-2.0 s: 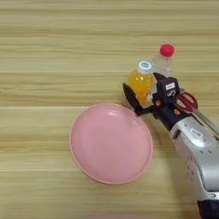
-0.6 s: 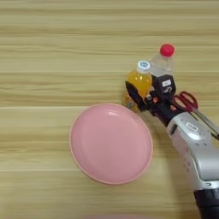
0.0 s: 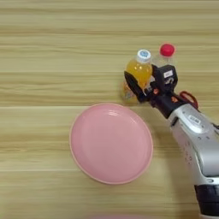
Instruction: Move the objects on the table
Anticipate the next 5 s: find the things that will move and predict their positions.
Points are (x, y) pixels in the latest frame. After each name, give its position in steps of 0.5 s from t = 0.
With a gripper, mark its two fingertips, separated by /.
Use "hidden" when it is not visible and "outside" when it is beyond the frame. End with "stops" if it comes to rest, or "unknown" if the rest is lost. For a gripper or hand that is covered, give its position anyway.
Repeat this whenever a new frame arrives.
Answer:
orange juice bottle: (137, 76) (133, 82) (118, 106) (113, 121) (115, 121) (115, 123) (115, 125) stops
black robot gripper: (125, 71)/(150, 64) (119, 77)/(146, 68) (104, 102)/(131, 89) (99, 117)/(126, 104) (101, 116)/(127, 103) (98, 119)/(126, 102) (94, 121)/(125, 101) (90, 104)/(121, 82) (110, 62)/(146, 45) (140, 48)/(176, 40) (145, 53)/(179, 49)

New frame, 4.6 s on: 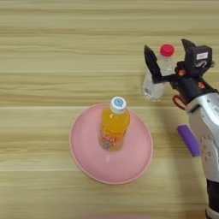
clear bottle with red cap: (158, 73) (158, 73) (158, 73) (157, 73) (157, 75) (157, 80) (157, 88) (157, 92) stops
black robot gripper: (145, 45)/(182, 39) (145, 55)/(178, 51) (144, 61)/(174, 59) (144, 63)/(172, 61) (145, 65)/(171, 64) (145, 70)/(172, 69) (145, 79)/(172, 78) (143, 82)/(173, 81) (141, 83)/(174, 80) (144, 86)/(176, 81) (151, 93)/(183, 87)

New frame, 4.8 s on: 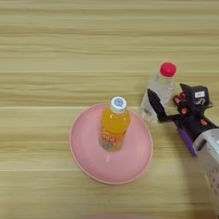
black robot gripper: (148, 88)/(180, 83) (154, 99)/(187, 92) (161, 110)/(194, 100) (167, 121)/(201, 108) (148, 138)/(178, 115) (129, 145)/(156, 116) (121, 145)/(146, 114) (113, 143)/(138, 112) (106, 141)/(130, 110) (101, 138)/(126, 108) (97, 135)/(124, 105)

